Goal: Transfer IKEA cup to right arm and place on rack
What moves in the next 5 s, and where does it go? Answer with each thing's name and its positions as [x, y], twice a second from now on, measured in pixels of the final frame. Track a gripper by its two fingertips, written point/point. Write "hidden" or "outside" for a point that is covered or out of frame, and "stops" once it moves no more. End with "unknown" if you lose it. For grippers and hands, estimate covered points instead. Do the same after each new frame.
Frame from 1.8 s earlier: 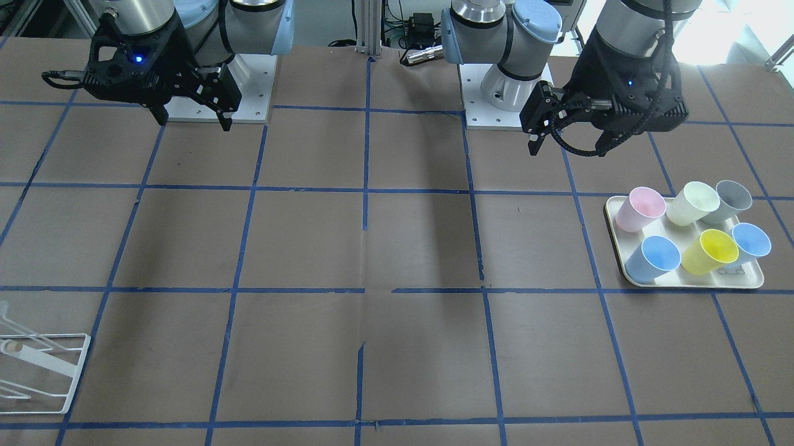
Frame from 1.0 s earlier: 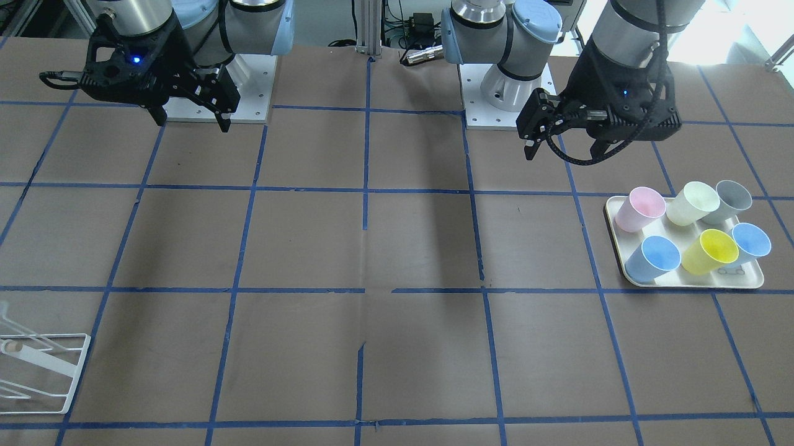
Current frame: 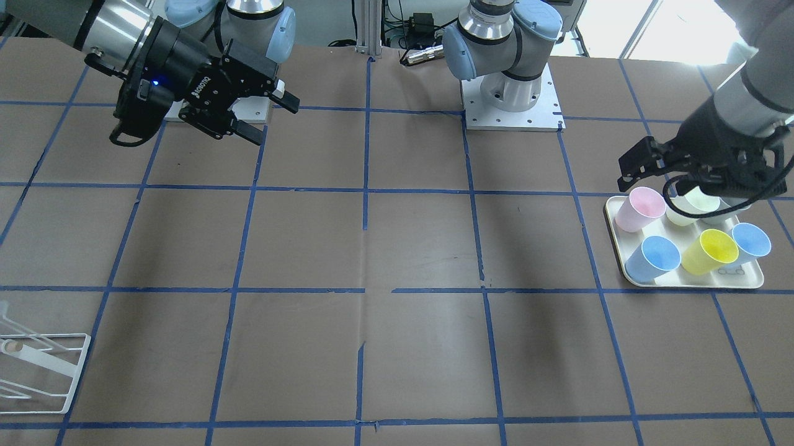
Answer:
robot's left gripper: [675, 189]/[621, 185] [696, 229]/[648, 222] [689, 223]/[645, 218] [681, 213]/[640, 207] [680, 209]/[639, 202] [679, 209]/[640, 201] [677, 210]/[639, 203] [675, 215]/[640, 208] [654, 214]/[642, 212] [650, 215]/[649, 215] [646, 210]/[645, 210]
robot's right gripper: [296, 112]/[264, 141] [318, 79]/[309, 125] [315, 62]/[323, 114] [336, 68]/[334, 116] [338, 56]/[342, 104] stops

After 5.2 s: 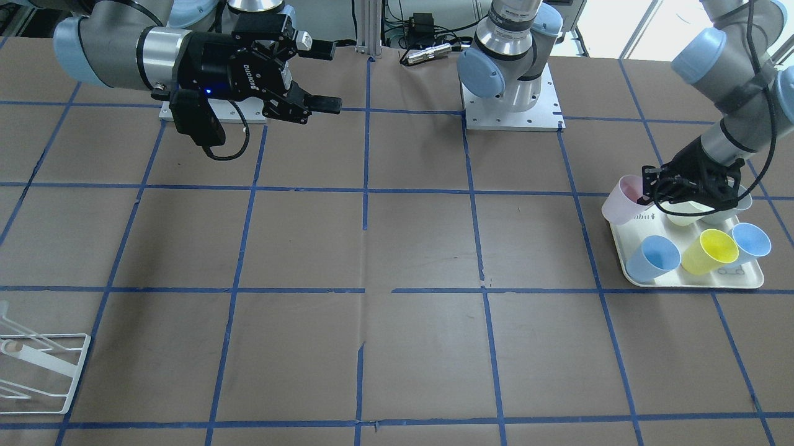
pink plastic cup: [625, 199] [559, 166] [492, 132] [432, 100] [392, 73] [373, 59] [371, 54] [369, 51] stops
robot's left gripper: [622, 199]/[621, 199] [571, 181]/[570, 180] [511, 148]/[510, 147] [436, 117]/[436, 115] [395, 94]/[394, 92] [376, 81]/[376, 79] [373, 73]/[373, 72] [372, 70]/[372, 69] [372, 70]/[372, 68] [372, 70]/[372, 69] [375, 81]/[371, 58]
robot's right gripper: [331, 58]/[339, 106] [330, 58]/[338, 106] [330, 65]/[338, 111] [329, 77]/[337, 119] [327, 76]/[338, 118] [327, 70]/[340, 109] [333, 66]/[345, 102] [341, 49]/[352, 83] [345, 41]/[355, 71] [350, 46]/[358, 69] [350, 45]/[358, 67]

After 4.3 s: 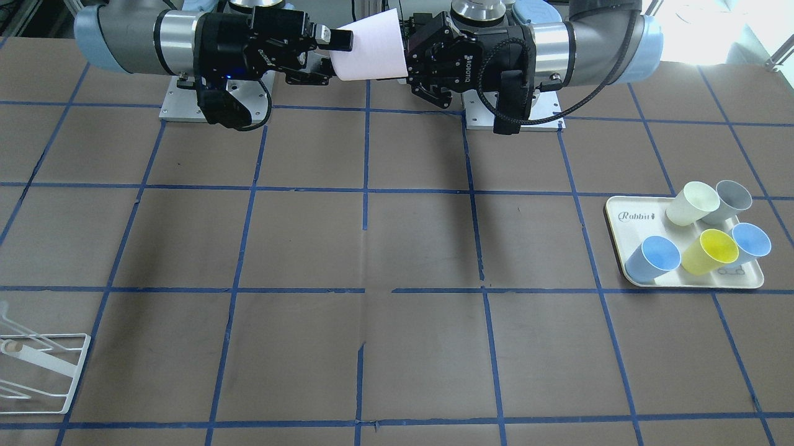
pink plastic cup: [368, 47] [368, 47] [368, 46] [364, 49] [344, 61] [331, 91] [297, 140] [210, 178] [109, 205] [42, 246] [24, 268]
robot's left gripper: [372, 71]/[372, 69] [372, 74]/[371, 66] [383, 88]/[376, 50] [410, 96]/[406, 55] [460, 100]/[450, 57] [521, 140]/[486, 107] [546, 174]/[492, 158] [560, 163]/[498, 154] [577, 186]/[513, 181] [575, 180]/[511, 173] [578, 163]/[515, 156]
robot's right gripper: [350, 46]/[357, 70] [350, 45]/[358, 67] [350, 45]/[358, 67] [346, 47]/[355, 68] [324, 58]/[336, 77] [312, 106]/[309, 121] [273, 152]/[253, 159] [213, 171]/[179, 174] [134, 199]/[90, 201] [59, 239]/[10, 244] [35, 265]/outside

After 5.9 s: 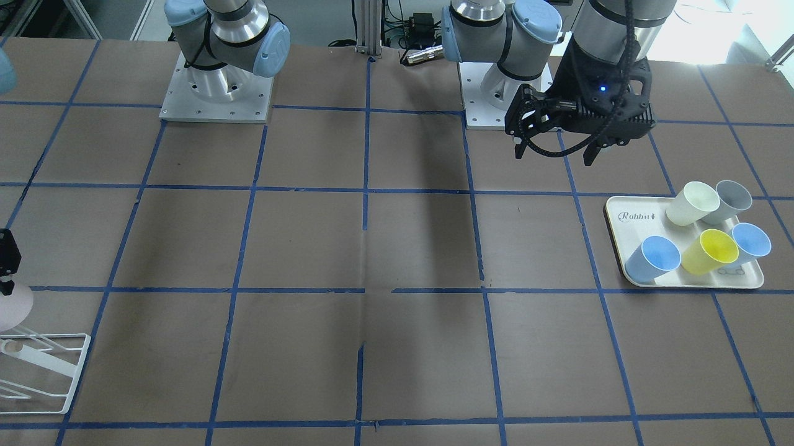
pink plastic cup: [2, 304] [5, 310] [8, 316] [13, 318] [17, 318] stops
robot's left gripper: [582, 162]/[519, 156] [581, 163]/[519, 157] [582, 163]/[520, 157] [584, 163]/[521, 157] [586, 163]/[523, 157] [597, 165]/[536, 159] stops
robot's right gripper: [12, 293]/outside [18, 302]/outside [16, 306]/outside [25, 311]/outside [33, 314]/outside [36, 307]/outside [40, 252]/outside [102, 163]/[41, 163] [185, 134]/[125, 133] [221, 125]/[162, 123] [224, 124]/[165, 122]

